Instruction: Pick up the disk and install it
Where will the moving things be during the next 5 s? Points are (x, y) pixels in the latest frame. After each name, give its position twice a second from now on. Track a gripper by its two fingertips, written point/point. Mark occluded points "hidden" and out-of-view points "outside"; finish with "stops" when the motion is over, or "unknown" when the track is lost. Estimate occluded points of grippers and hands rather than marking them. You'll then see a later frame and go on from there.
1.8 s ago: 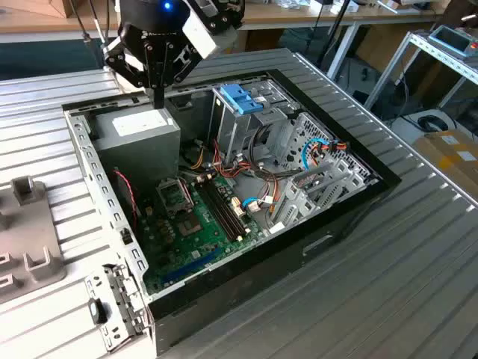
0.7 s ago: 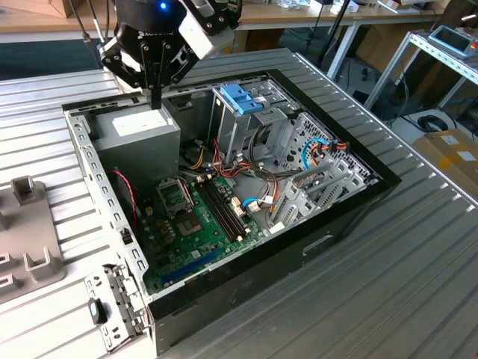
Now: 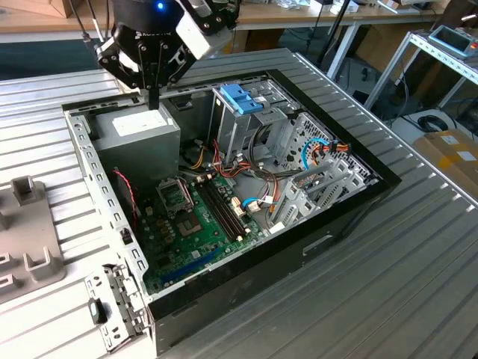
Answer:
gripper: (159, 109)/(159, 109) (157, 110)/(157, 110) (155, 110)/(155, 110) (154, 110)/(154, 110) (153, 111)/(153, 111) (151, 111)/(151, 111) (150, 111)/(150, 111) (148, 112)/(148, 112) (146, 112)/(146, 112) stops

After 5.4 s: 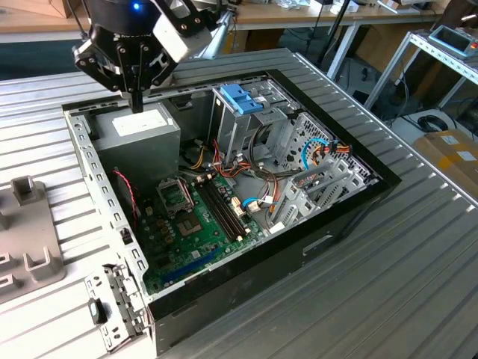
gripper: (143, 113)/(143, 113) (142, 113)/(142, 113) (141, 113)/(140, 113) (138, 114)/(138, 114) (135, 115)/(135, 115) (133, 115)/(133, 115) (132, 115)/(131, 115) (130, 116)/(130, 116) (128, 116)/(128, 116) stops

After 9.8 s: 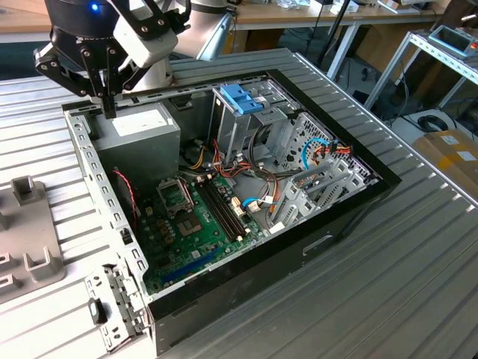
gripper: (117, 118)/(117, 118) (115, 119)/(115, 119) (114, 119)/(114, 119) (112, 119)/(112, 119) (111, 120)/(111, 120) (109, 120)/(109, 120) (108, 120)/(108, 120) (107, 121)/(106, 121) (105, 121)/(105, 121) stops

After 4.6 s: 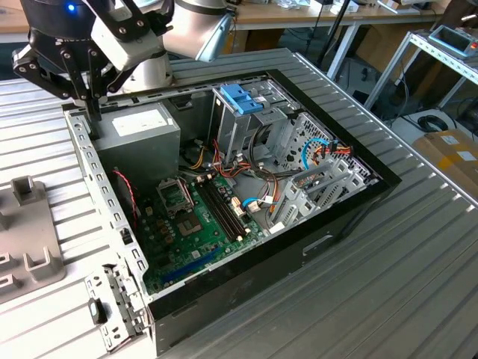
gripper: (103, 122)/(103, 122) (101, 122)/(101, 122) (99, 122)/(98, 122) (97, 123)/(97, 123) (96, 123)/(95, 123) (94, 123)/(94, 123) (92, 124)/(92, 124) (90, 124)/(90, 124) (89, 125)/(88, 125) (86, 125)/(86, 125) (84, 126)/(84, 126)

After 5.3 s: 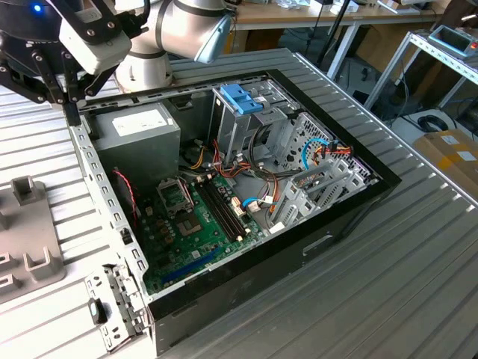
gripper: (83, 126)/(83, 126) (81, 126)/(81, 126) (79, 127)/(79, 127) (77, 127)/(77, 127) (74, 128)/(74, 128) (72, 128)/(72, 128) (71, 129)/(70, 129) (69, 129)/(68, 129) (66, 130)/(66, 130) stops

